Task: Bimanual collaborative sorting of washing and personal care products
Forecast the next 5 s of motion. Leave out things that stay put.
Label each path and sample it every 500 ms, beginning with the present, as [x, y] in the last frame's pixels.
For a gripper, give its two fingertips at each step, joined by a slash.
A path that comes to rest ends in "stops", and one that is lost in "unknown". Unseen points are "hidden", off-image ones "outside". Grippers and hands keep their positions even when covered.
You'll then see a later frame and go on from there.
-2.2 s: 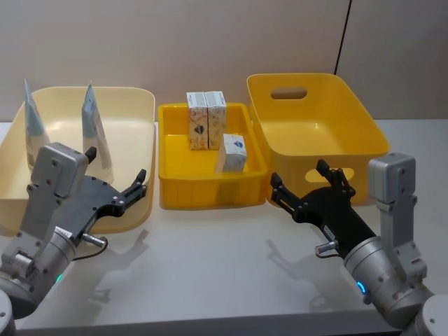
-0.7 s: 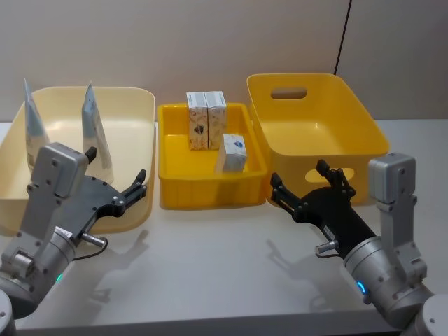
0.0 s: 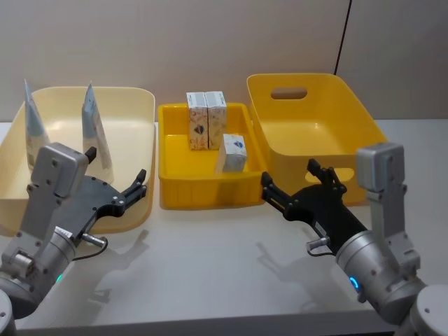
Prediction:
small white patterned carton: [230, 160] [230, 160] [230, 160] [230, 160] [230, 160] [230, 160] [230, 160] [230, 160] [225, 160] [220, 151] [216, 139]
robot's right gripper: [265, 177]/[310, 162] [253, 182]/[299, 172] [234, 175]/[280, 168] [212, 166]/[257, 158] [204, 162]/[249, 153] [213, 159]/[257, 152] [210, 156]/[254, 151] [208, 153]/[247, 150] [217, 152]/[237, 150] [217, 150]/[236, 149] [209, 123]/[230, 122]

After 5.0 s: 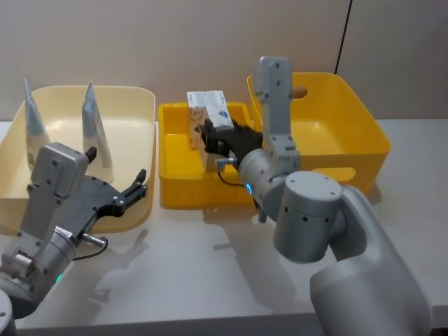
small white patterned carton: [216, 139] [217, 81] [256, 98] [295, 115] [319, 130] [322, 140] [324, 146] stops
robot's left gripper: [94, 149]/[141, 171] [94, 149]/[141, 171] [94, 149]/[141, 171] [94, 149]/[141, 171] [94, 149]/[141, 171] [94, 147]/[141, 170] [87, 131]/[134, 153] [81, 126]/[127, 145] [68, 124]/[114, 138] [63, 120]/[108, 132] [61, 117]/[105, 128]
robot's right gripper: [209, 123]/[230, 122] [215, 64]/[237, 64] [273, 14]/[296, 15] [317, 27]/[342, 28] [321, 52]/[365, 53] [324, 59]/[370, 60] stops

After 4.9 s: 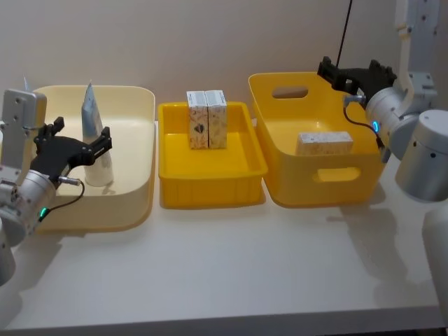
blue and white tube: [96, 138] [96, 138] [92, 136] [85, 135] [85, 135] [90, 132] [97, 128] [94, 125] [99, 100] [105, 75] [111, 50]
robot's left gripper: [62, 118]/[106, 129] [62, 114]/[105, 124] [68, 113]/[100, 121] [77, 115]/[90, 119] [78, 115]/[89, 118] [86, 112]/[98, 116] [93, 113]/[104, 118] [91, 102]/[103, 107] [100, 56]/[112, 62] [106, 23]/[118, 29] [107, 26]/[119, 32]
robot's right gripper: [326, 62]/[372, 63] [326, 62]/[372, 63] [326, 62]/[372, 63] [326, 62]/[372, 63] [326, 62]/[372, 63] [326, 62]/[372, 63] [326, 62]/[372, 63] [326, 62]/[372, 63] [326, 62]/[372, 63] [308, 61]/[353, 60] [282, 66]/[325, 60]

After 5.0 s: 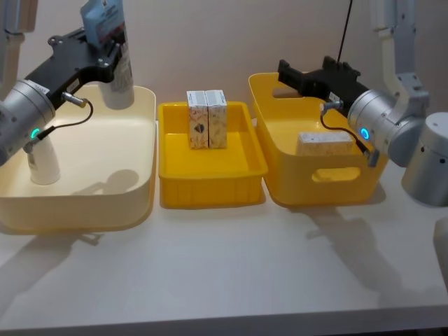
blue and white tube: [111, 50] [111, 55] [114, 56] [118, 56] [122, 58] [123, 61] stops
robot's left gripper: [107, 26]/[119, 32] [108, 34]/[120, 39] [110, 33]/[122, 38] [117, 32]/[129, 38] [120, 35]/[132, 40] [121, 40]/[132, 46] [122, 44]/[133, 49] [122, 46]/[134, 51] stops
robot's right gripper: [282, 66]/[325, 60] [260, 72]/[302, 64] [227, 88]/[265, 75] [190, 112]/[224, 90] [151, 129]/[180, 97] [136, 120]/[167, 85] [124, 119]/[156, 85] [117, 110]/[152, 80] [114, 104]/[145, 79] [116, 99]/[140, 81] [117, 98]/[139, 82]

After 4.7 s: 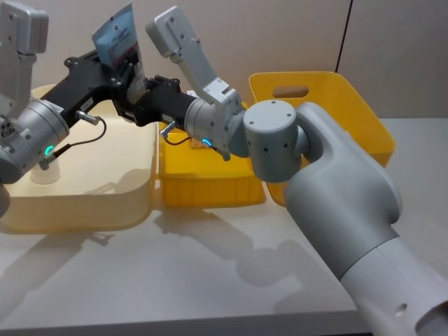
blue and white tube: [122, 64] [122, 64] [122, 64] [122, 64] [122, 64] [129, 60] [170, 44] [227, 26] [274, 14] [287, 27] [301, 39]
robot's left gripper: [122, 47]/[133, 53] [122, 47]/[133, 53] [122, 47]/[133, 53] [122, 47]/[133, 53] [121, 47]/[135, 53] [112, 42]/[146, 57] [107, 40]/[150, 59] stops
robot's right gripper: [117, 98]/[139, 81] [117, 98]/[139, 81] [116, 98]/[138, 81] [116, 98]/[138, 81] [116, 98]/[138, 81] [118, 93]/[140, 77] [164, 75]/[186, 59] [223, 50]/[246, 37] [269, 42]/[293, 34] [288, 60]/[312, 55] [292, 66]/[316, 62]

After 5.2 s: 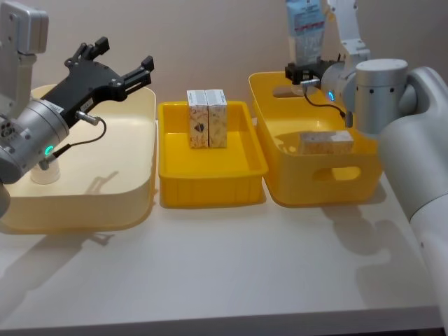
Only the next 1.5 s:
blue and white tube: [306, 44] [299, 57] [291, 72] [287, 96]
robot's right gripper: [292, 68]/[316, 63] [289, 85]/[312, 78] [285, 103]/[306, 96] [278, 118]/[307, 106]

